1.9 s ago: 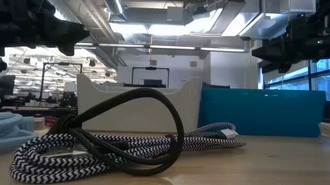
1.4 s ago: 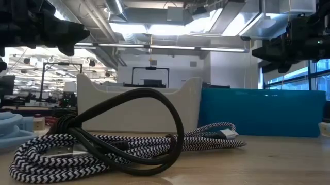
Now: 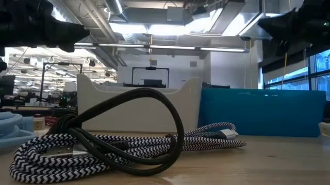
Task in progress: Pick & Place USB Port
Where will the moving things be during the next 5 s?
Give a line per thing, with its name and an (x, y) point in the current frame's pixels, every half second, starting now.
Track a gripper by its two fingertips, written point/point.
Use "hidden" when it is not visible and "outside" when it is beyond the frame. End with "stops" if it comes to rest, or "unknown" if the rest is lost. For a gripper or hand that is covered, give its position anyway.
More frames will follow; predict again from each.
white coiled cable: hidden hidden hidden hidden hidden hidden hidden hidden (239, 47) (246, 43) (253, 39)
robot's left gripper: (89, 33)/(85, 29) (86, 11)/(81, 5) (83, 4)/outside (84, 15)/(85, 10) (85, 15)/(85, 11) (85, 12)/(84, 6) stops
robot's right gripper: (258, 20)/(258, 22) outside (236, 47)/(237, 47) (237, 78)/(237, 78) (225, 92)/(228, 92) (226, 110)/(231, 110) (230, 119)/(231, 119) (230, 82)/(230, 82) (231, 38)/(231, 39) (228, 27)/(228, 28) (246, 47)/(246, 47)

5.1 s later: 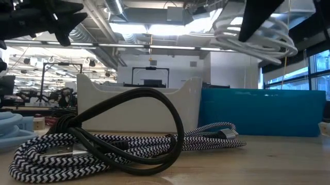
white coiled cable: (254, 38) (240, 23) (226, 7) (225, 18) (263, 43) (269, 84) (263, 93) stops
robot's left gripper: (87, 15)/(85, 7) (87, 14)/(83, 6) (81, 14)/(72, 4) (76, 4)/outside (75, 3)/outside outside (84, 1)/outside (85, 3)/outside (91, 14)/(85, 5) (114, 24)/(111, 19) (118, 18)/(115, 12)
robot's right gripper: (243, 41)/(243, 41) outside outside outside (253, 13)/(253, 15) (257, 56)/(257, 57) (269, 60)/(267, 69) (207, 16)/(207, 22) (198, 41)/(199, 43) (194, 47)/(195, 50) (176, 58)/(177, 61)

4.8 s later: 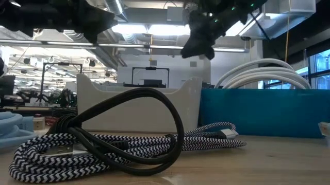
thin black cable: hidden hidden hidden hidden hidden hidden (212, 69) (234, 79) (256, 88) hidden hidden
robot's left gripper: (118, 22)/(115, 16) (117, 18)/(115, 12) (117, 17)/(114, 10) (116, 16)/(113, 9) (116, 15)/(112, 7) (116, 15)/(112, 8) (113, 11)/(108, 3) (106, 7)/outside (106, 3)/outside stops
robot's right gripper: (181, 54)/(182, 57) (182, 80)/(184, 80) (185, 99)/(187, 100) (183, 108)/(185, 108) (184, 117)/(186, 117) (178, 100)/(179, 100) (206, 76)/(206, 76) (246, 72)/(246, 72) (247, 91)/(247, 91) (242, 89)/(242, 89) (245, 97)/(245, 96)

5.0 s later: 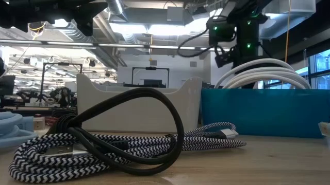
black bundled USB cable: (70, 113) (70, 113) (70, 113) (70, 113) (70, 113) (70, 113) (66, 112) (91, 73) (123, 43) (143, 72) hidden
robot's left gripper: (107, 4)/outside (107, 4)/outside (108, 15)/(104, 8) (83, 70)/(85, 67) (68, 96)/(72, 96) (65, 114)/(70, 117) (64, 119)/(64, 120) (81, 90)/(81, 89) (130, 40)/(130, 39) (137, 89)/(136, 89) (135, 119)/(134, 119)
robot's right gripper: (245, 97)/(245, 96) (249, 110)/(248, 110) (231, 79)/(230, 80) (237, 39)/(239, 41) (236, 33)/(239, 36) (236, 33)/(239, 36) (237, 34)/(239, 36) (236, 33)/(238, 36) stops

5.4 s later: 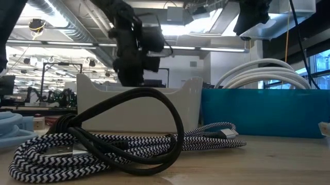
light blue coiled cable: (9, 131) (9, 131) (9, 131) (9, 131) (9, 131) (7, 126) (2, 119) (37, 11) (102, 49) (152, 81) (147, 89)
robot's left gripper: (136, 105)/(134, 103) (131, 49)/(130, 43) (87, 16)/outside (55, 26)/outside (21, 81)/outside outside outside (54, 25)/(47, 19) (151, 46)/(151, 46) (148, 75)/(147, 76) (140, 90)/(139, 91)
robot's right gripper: (234, 32)/(236, 35) (239, 32)/(241, 36) (244, 17)/(244, 22) (240, 17)/(240, 20) stops

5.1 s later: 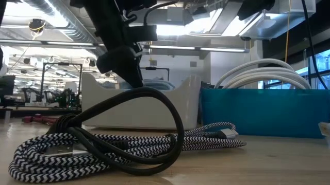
robot's left gripper: (140, 93)/(140, 94) (152, 60)/(150, 63) (155, 56)/(154, 59) (152, 76)/(152, 77) (164, 99)/(160, 100) (168, 114)/(163, 117) (166, 112)/(166, 112) (167, 109)/(167, 109) (173, 107)/(168, 110) (173, 114)/(170, 116) (170, 97)/(170, 97)

